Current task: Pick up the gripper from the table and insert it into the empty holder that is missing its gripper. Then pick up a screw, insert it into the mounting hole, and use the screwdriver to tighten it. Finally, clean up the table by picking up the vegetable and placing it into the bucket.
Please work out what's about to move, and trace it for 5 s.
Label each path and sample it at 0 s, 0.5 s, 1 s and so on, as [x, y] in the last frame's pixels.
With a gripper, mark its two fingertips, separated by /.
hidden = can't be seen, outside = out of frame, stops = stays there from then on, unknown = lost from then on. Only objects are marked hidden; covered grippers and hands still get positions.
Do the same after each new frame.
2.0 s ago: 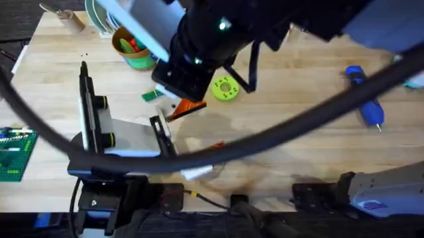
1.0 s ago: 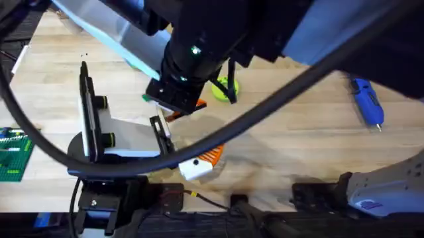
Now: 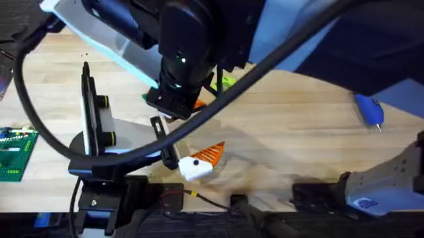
small black screw: hidden hidden [174, 106] [180, 121] [181, 124] stops
left gripper: [207, 104]/[225, 141] [207, 104]/[224, 141] [207, 104]/[224, 141] [213, 118]/[217, 125] [215, 120]/[215, 122] stops
right gripper: [172, 107]/[177, 102] [168, 106]/[182, 93] [197, 44]/[216, 26] outside outside [384, 71]/[401, 53] [367, 80]/[377, 60] [346, 91]/[346, 69] [339, 92]/[363, 76] [339, 90]/[363, 79] [344, 86]/[360, 80]

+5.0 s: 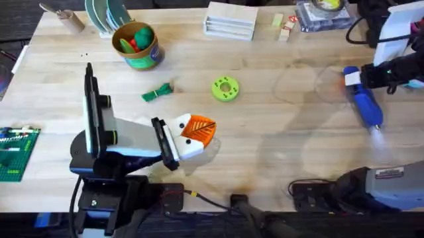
blue electric screwdriver: [364, 98] [363, 98] [362, 95] [372, 84] [382, 72] [359, 50] [282, 39] [224, 48] [203, 64] [190, 73] [189, 71]
right gripper: [344, 86]/[360, 80] [343, 85]/[359, 80] [346, 81]/[362, 76] [365, 60]/[380, 56] [383, 40]/[399, 37] [366, 20]/[384, 16] [289, 14]/[310, 4] [223, 31]/[244, 15] [193, 57]/[212, 39] [175, 72]/[193, 52] [173, 69]/[192, 50]

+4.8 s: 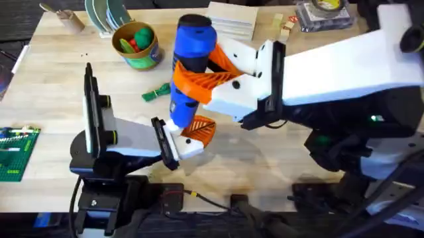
blue electric screwdriver: [190, 71] [188, 70] [202, 47] [250, 21] hidden hidden hidden [286, 67] stops
small black screw: hidden hidden [182, 126] [182, 126] [180, 122] [178, 116] [176, 110] [176, 110] [168, 100] [87, 77] hidden
left gripper: [215, 121]/[216, 123] [215, 121]/[216, 123] [215, 121]/[216, 123] [215, 121]/[216, 123] [214, 118]/[218, 127] [211, 113]/[220, 134] [208, 108]/[223, 140] [209, 110]/[222, 138] [201, 96]/[222, 131] [129, 61]/[174, 71] [135, 67]/[170, 81]
right gripper: [174, 70]/[193, 50] [172, 68]/[190, 49] [189, 35]/[207, 19] [235, 24]/[248, 6] [259, 43]/[268, 18] [260, 64]/[269, 32] [262, 85]/[271, 46] [254, 71]/[277, 38] [254, 55]/[284, 32] stops

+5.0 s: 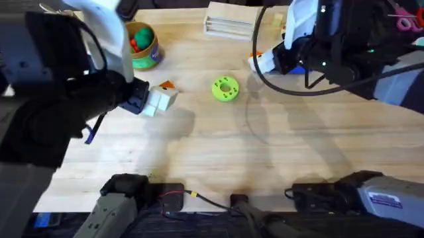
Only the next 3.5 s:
green toy vegetable bundle: hidden hidden [158, 92] [158, 93] [148, 58] [138, 26] hidden [138, 44]
left gripper: [136, 67]/[170, 81] [143, 75]/[169, 91] [150, 82]/[167, 98] [154, 87]/[163, 96] [144, 53]/[149, 57] [131, 21]/[137, 26] [127, 25]/[137, 30] [123, 31]/[142, 36]
right gripper: [252, 54]/[284, 32] [252, 54]/[284, 32] [252, 54]/[284, 32] [252, 54]/[284, 32] [252, 54]/[284, 32] [252, 54]/[284, 32] [253, 56]/[286, 34] [255, 61]/[289, 40]

